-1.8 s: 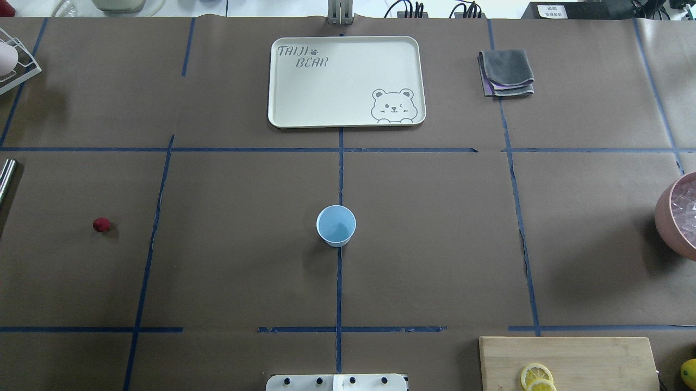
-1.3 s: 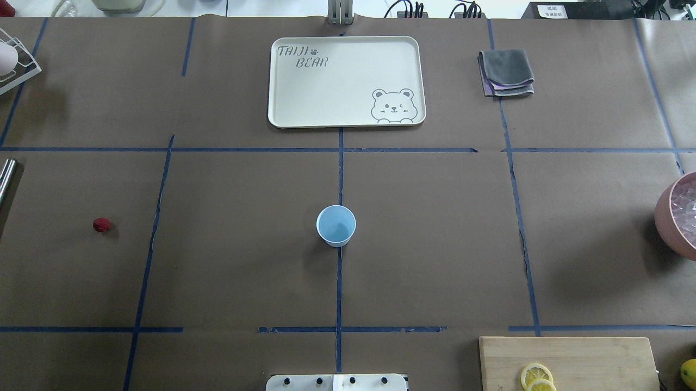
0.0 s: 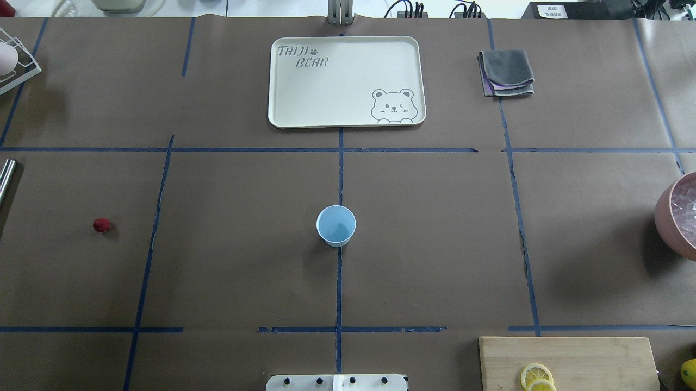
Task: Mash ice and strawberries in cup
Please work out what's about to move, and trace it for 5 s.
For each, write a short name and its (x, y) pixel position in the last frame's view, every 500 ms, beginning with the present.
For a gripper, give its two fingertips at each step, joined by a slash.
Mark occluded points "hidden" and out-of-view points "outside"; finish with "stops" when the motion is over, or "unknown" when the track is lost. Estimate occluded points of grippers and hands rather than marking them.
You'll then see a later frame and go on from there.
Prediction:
clear ice cube: hidden hidden hidden hidden hidden hidden hidden hidden (551, 185) (479, 197) (407, 208)
robot's right gripper: outside outside outside outside outside (695, 226)/outside outside (670, 200)/(682, 204) (535, 180)/(545, 186) (410, 192)/(420, 199) (347, 208)/(357, 215)

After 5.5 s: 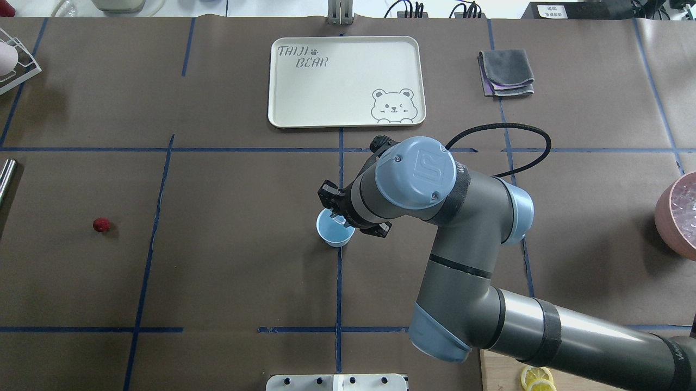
robot's right gripper: (336, 214)/(346, 221) (328, 208)/(352, 224) (425, 193)/(451, 209) (586, 190)/(617, 197) (683, 195)/outside (691, 200)/outside (686, 198)/outside (688, 202)/outside (688, 202)/outside (695, 203)/outside (690, 189)/outside

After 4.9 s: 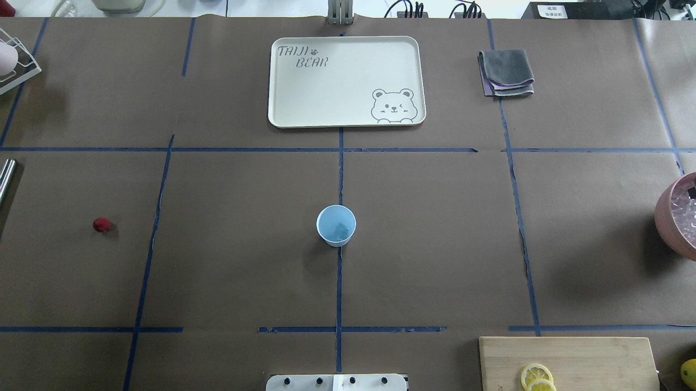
clear ice cube: (691, 200) (599, 191) (508, 182) (426, 179) (384, 199) (343, 219) (330, 229) stops
robot's right gripper: (692, 193)/outside (654, 162)/(666, 164) (545, 142)/(555, 149) (416, 175)/(425, 183) (355, 206)/(364, 214) (340, 211)/(349, 218) (337, 199)/(362, 220) (413, 182)/(452, 209) (531, 193)/(576, 211) (641, 195)/(688, 207) (692, 206)/outside

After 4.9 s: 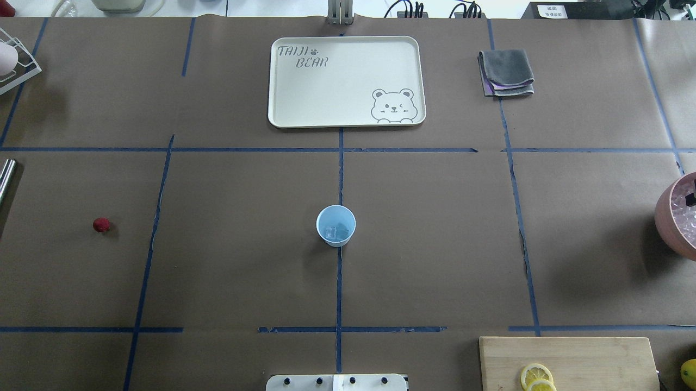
clear ice cube: hidden hidden hidden hidden hidden hidden (603, 171) (431, 183) (356, 194) (333, 202) (336, 213)
robot's right gripper: (689, 203)/outside outside outside outside outside (693, 194)/outside (564, 160)/(574, 168) (408, 175)/(416, 185) (334, 190)/(342, 200) (334, 197)/(342, 207) (336, 199)/(349, 214)

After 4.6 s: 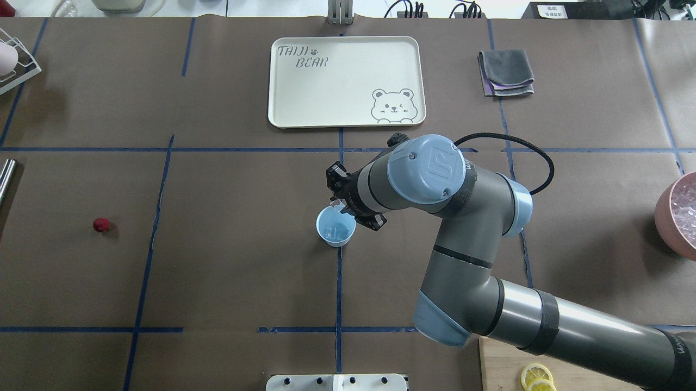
clear ice cube: (337, 205) (336, 215) (334, 226) stops
robot's left gripper: outside outside outside outside outside outside outside outside/(18, 190) (48, 204)/(86, 217) (67, 209)/(104, 217) (83, 215)/(117, 223)
robot's right gripper: (336, 199)/(344, 208) (336, 201)/(349, 216) (345, 198)/(368, 224) (460, 175)/(496, 205) (616, 157)/(660, 179) outside outside outside stops

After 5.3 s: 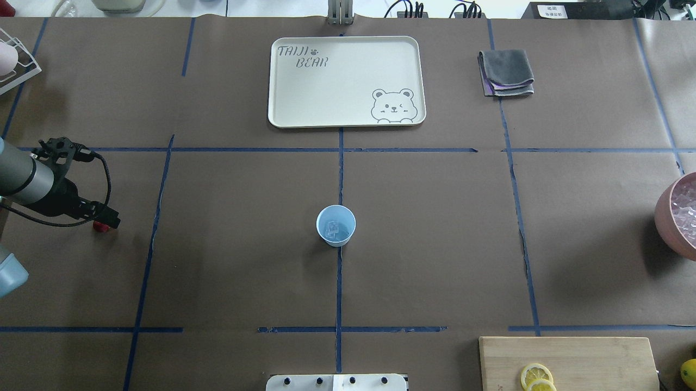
red strawberry: (102, 225) (102, 225) (109, 221) (153, 209) (269, 211) (327, 223) (332, 228) stops
robot's left gripper: (85, 217)/(119, 225) (87, 220)/(119, 228) (98, 223)/(115, 228) (146, 205)/(157, 206) (273, 211)/(286, 209) (324, 224)/(338, 222) (328, 228)/(343, 225) (313, 224)/(348, 218) (241, 207)/(275, 201) (116, 189)/(148, 193) (2, 167)/(34, 171)

